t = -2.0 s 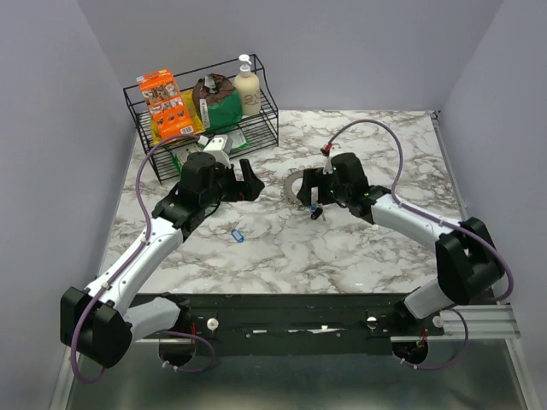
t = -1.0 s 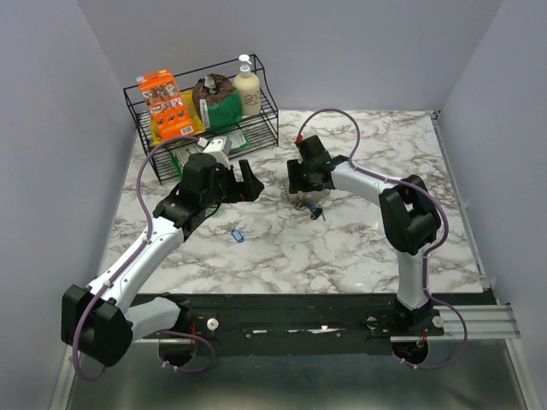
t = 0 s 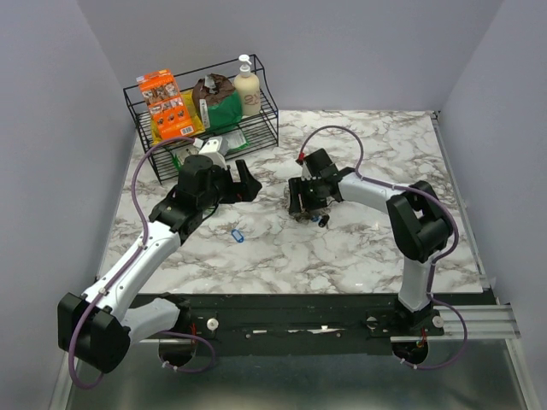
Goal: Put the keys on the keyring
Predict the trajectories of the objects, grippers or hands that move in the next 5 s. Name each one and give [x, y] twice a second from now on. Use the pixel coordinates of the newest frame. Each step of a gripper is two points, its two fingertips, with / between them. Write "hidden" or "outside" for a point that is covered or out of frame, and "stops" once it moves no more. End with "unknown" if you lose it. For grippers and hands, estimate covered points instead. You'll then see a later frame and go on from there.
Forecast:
metal keyring disc with tagged keys: [306, 202] [307, 207] [307, 207] [307, 207] [307, 207] [296, 208] [289, 211] stops
robot's left gripper: [236, 185]/[261, 184] [241, 190]/[265, 188] [258, 193]/[281, 190] [263, 196]/[286, 193] [271, 201]/[293, 197] [276, 205]/[294, 202] [255, 210]/[276, 207] [249, 198]/[272, 198] stops
robot's right gripper: [289, 213]/[306, 211] [301, 193]/[322, 190] [328, 200]/[346, 205] [324, 205]/[339, 211] [320, 201]/[332, 206] [302, 205]/[315, 208] [299, 206]/[313, 209] [311, 205]/[332, 204] [313, 215]/[335, 210] [299, 220]/[320, 210] [298, 225]/[311, 218]

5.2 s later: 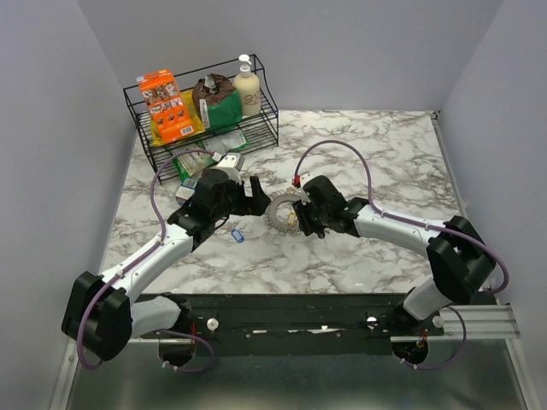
robot's left gripper: [246, 196]/[270, 199] [246, 197]/[270, 200] [247, 198]/[270, 201] [246, 200]/[270, 203] [248, 202]/[272, 204] [256, 191]/[278, 194] [271, 177]/[288, 179] [276, 182]/[292, 184] [278, 182]/[293, 184] [279, 184]/[293, 185] [281, 186]/[293, 187]
robot's right gripper: [300, 227]/[311, 221] [301, 224]/[311, 218] [303, 224]/[313, 219] [307, 212]/[319, 209] [305, 211]/[317, 208] [307, 211]/[319, 209] [320, 210]/[336, 211] [320, 211]/[341, 212] stops

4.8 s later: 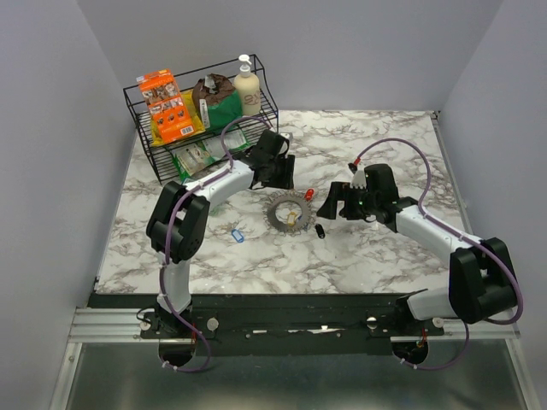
metal keyring disc with tagged keys: [289, 212] [289, 212] [289, 213] [289, 213] [289, 213] [287, 208] [284, 198] [290, 201] [297, 210] [296, 229] [304, 235]
robot's left gripper: [280, 185]/[293, 186] [283, 187]/[292, 188] [285, 190]/[290, 191] [287, 189]/[290, 189] [286, 191]/[286, 191] [285, 185]/[285, 185] [284, 174]/[284, 174] [289, 177]/[289, 177] [301, 192]/[301, 192] [302, 207]/[302, 207] [306, 213]/[306, 213]
robot's right gripper: [318, 213]/[339, 213] [319, 214]/[339, 215] [319, 215]/[339, 215] [319, 215]/[339, 216] [319, 215]/[339, 216] [319, 215]/[339, 216] [320, 211]/[340, 210] [324, 205]/[342, 196] [327, 207]/[342, 189] [328, 218]/[334, 191] [322, 224]/[321, 200]

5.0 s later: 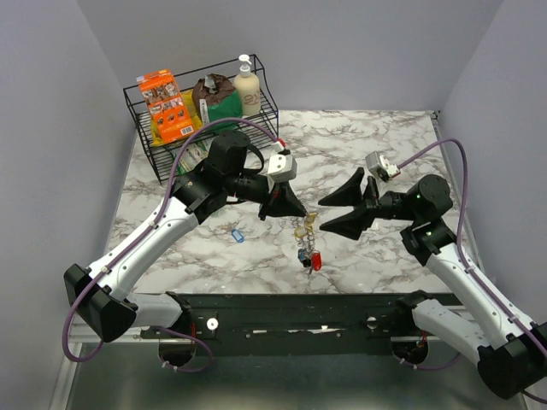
metal keyring disc with tagged keys: [304, 236] [303, 238] [303, 242] [301, 247] [298, 249] [295, 250] [299, 250] [300, 249] [300, 249] [300, 248] [299, 244]
robot's left gripper: [306, 213]/[306, 213] [307, 215]/[307, 215] [308, 221]/[308, 221] [306, 231]/[306, 231] [305, 231]/[305, 231] [302, 233]/[302, 233] [303, 231]/[303, 231] [303, 234]/[303, 234] [303, 234]/[303, 234] [301, 232]/[302, 235] [297, 233]/[299, 239]
robot's right gripper: [321, 224]/[319, 202] [313, 224]/[310, 210] [311, 220]/[314, 201] [309, 228]/[315, 212] [306, 230]/[312, 215] [303, 232]/[307, 218] [303, 238]/[303, 225] [301, 235]/[301, 230] stops

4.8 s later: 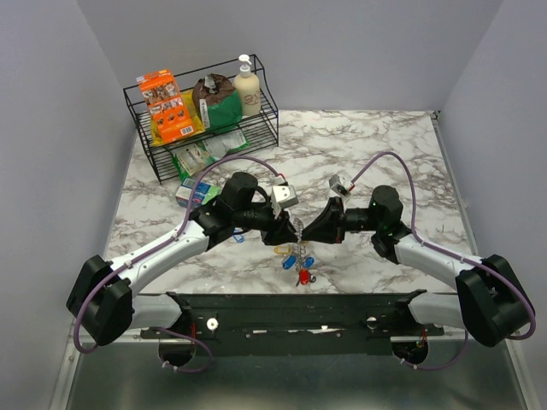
robot's left gripper: [297, 232]/[299, 239] [297, 231]/[299, 238] [285, 227]/[290, 248] [295, 222]/[297, 237] [298, 226]/[298, 237] [300, 229]/[300, 235] [300, 234]/[300, 234] stops
robot's right gripper: [302, 236]/[302, 233] [302, 236]/[302, 234] [302, 236]/[302, 234] [302, 236]/[302, 234] [302, 237]/[302, 235] [302, 237]/[302, 235] [302, 237]/[302, 235] [302, 237]/[302, 235] [306, 239]/[308, 223] [307, 237]/[314, 217] [305, 238]/[311, 218]

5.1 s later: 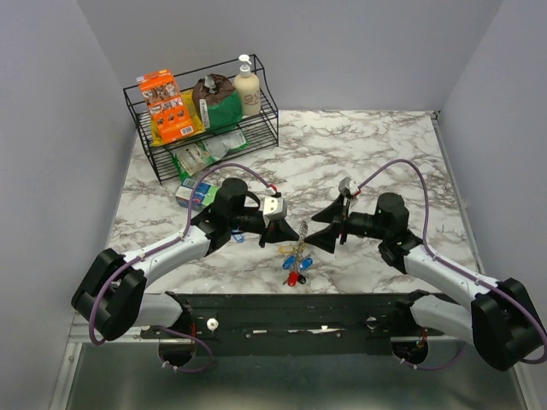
metal keyring disc with tagged keys: [300, 244] [299, 245] [300, 246] [300, 245] [298, 244] [298, 243] [298, 237] [306, 241] [312, 243] stops
robot's left gripper: [300, 238]/[300, 238] [299, 239]/[299, 239] [299, 239]/[299, 239] [300, 238]/[300, 238] [299, 237]/[299, 237] [298, 235]/[298, 235] [293, 210]/[295, 226] [294, 205]/[296, 221] [303, 213]/[302, 226] [312, 223]/[311, 233] [317, 226]/[316, 234]
robot's right gripper: [305, 238]/[311, 219] [302, 240]/[306, 225] [303, 239]/[306, 224] [303, 240]/[306, 225] [301, 235]/[301, 234] [300, 234]/[300, 234] [301, 224]/[301, 224] [310, 224]/[310, 224] [319, 230]/[319, 230] stops

